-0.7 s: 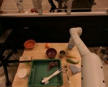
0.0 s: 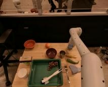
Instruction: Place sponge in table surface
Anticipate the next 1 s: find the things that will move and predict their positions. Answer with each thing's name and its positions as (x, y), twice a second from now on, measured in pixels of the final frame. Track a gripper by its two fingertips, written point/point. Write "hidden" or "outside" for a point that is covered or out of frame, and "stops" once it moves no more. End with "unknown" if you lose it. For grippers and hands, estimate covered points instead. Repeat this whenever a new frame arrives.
robot's right gripper: (72, 46)/(73, 47) (71, 46)/(73, 47) (68, 45)/(76, 48)

